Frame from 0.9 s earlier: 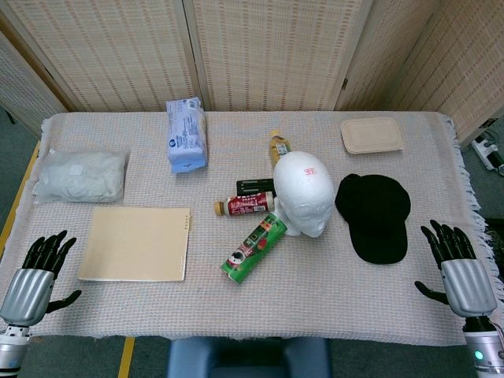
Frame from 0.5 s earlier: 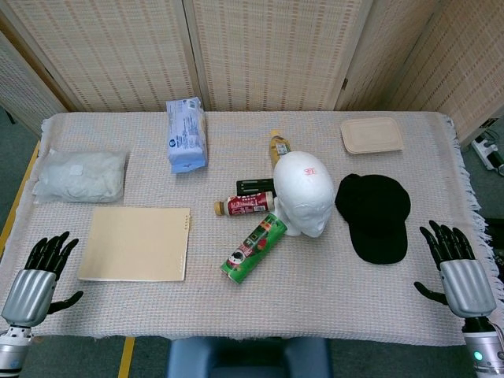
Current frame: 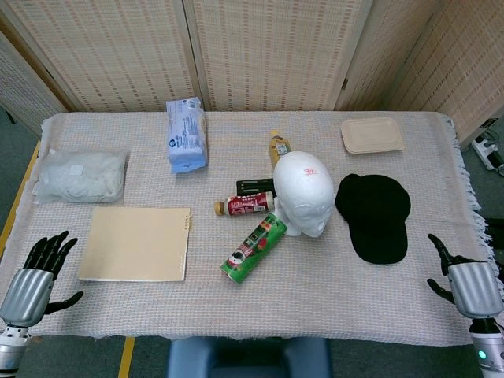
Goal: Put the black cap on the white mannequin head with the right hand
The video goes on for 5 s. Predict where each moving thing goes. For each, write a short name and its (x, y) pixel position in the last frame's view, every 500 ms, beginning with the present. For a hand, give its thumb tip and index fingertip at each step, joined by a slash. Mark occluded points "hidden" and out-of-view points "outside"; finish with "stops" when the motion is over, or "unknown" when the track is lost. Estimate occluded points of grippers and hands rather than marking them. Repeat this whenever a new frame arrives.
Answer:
black baseball cap: (375, 216) (375, 216) (375, 216) (375, 216) (375, 215) (374, 213) (375, 205) (388, 192) (409, 178) (398, 150) (322, 143)
left robot hand: (82, 293)/(76, 239) (81, 292)/(74, 238) (80, 291)/(71, 237) (77, 290)/(67, 235) (74, 289)/(63, 235) (71, 287)/(59, 233) (67, 284)/(51, 230) (66, 282)/(47, 228) (67, 282)/(50, 229) stops
right robot hand: (428, 280)/(429, 235) (409, 277)/(413, 258) (398, 271)/(404, 250) (390, 266)/(395, 247) (386, 262)/(391, 245) (384, 258)/(390, 243) (387, 249)/(392, 233) (403, 231)/(409, 217) (415, 213)/(424, 198) (406, 183)/(417, 168) (334, 183)/(342, 171)

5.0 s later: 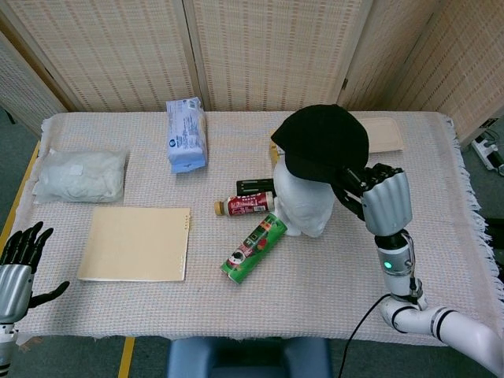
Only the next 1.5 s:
black baseball cap: (322, 143) (313, 178) (310, 197) (306, 198)
left robot hand: (68, 282)/(52, 228) (71, 284)/(56, 231) (75, 286)/(62, 233) (73, 285)/(60, 232)
right robot hand: (334, 183)/(342, 171) (324, 223)/(326, 209) (327, 243)/(325, 230) (353, 254)/(345, 217)

